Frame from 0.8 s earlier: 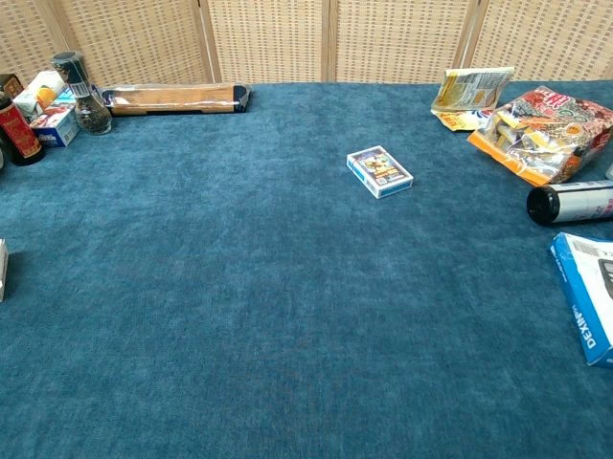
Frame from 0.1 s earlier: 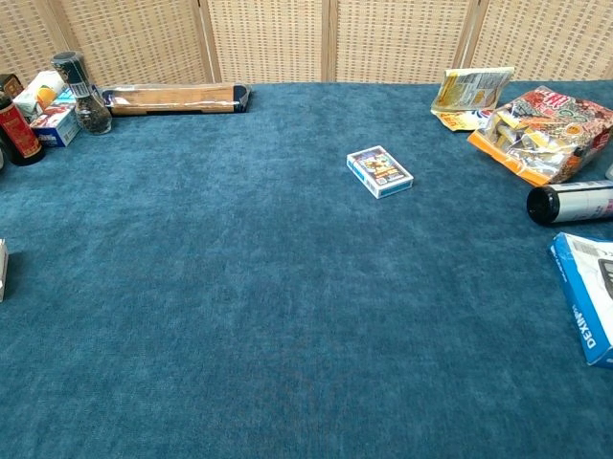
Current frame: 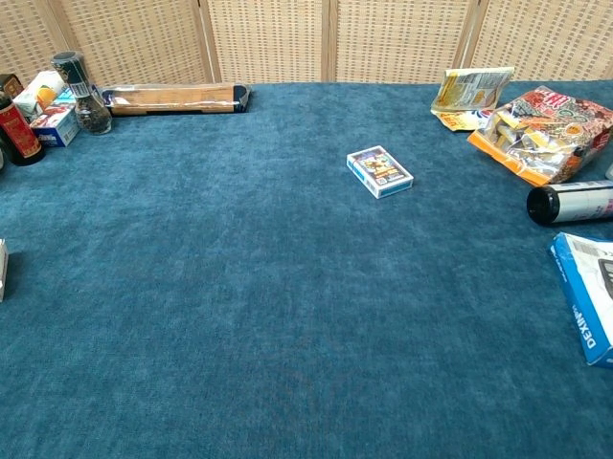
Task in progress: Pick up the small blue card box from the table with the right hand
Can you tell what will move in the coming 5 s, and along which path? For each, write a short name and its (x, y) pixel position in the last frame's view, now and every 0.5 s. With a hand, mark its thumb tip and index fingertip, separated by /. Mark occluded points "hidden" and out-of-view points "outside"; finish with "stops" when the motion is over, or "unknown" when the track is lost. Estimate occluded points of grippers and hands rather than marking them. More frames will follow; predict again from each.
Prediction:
small blue card box: (379, 172) (379, 172) (379, 172) (379, 172) (379, 172) (380, 171) (384, 167) (395, 159) (396, 159) (403, 158) (400, 133)
right robot hand: outside (463, 118)/(452, 34) (420, 139)/(410, 62) (374, 166)/(365, 95) (361, 177)/(353, 110) (363, 182)/(357, 118) (383, 182)/(376, 119) (410, 173)/(399, 112) (402, 181)/(392, 131) (407, 180)/(396, 140) (408, 153)/(395, 114)

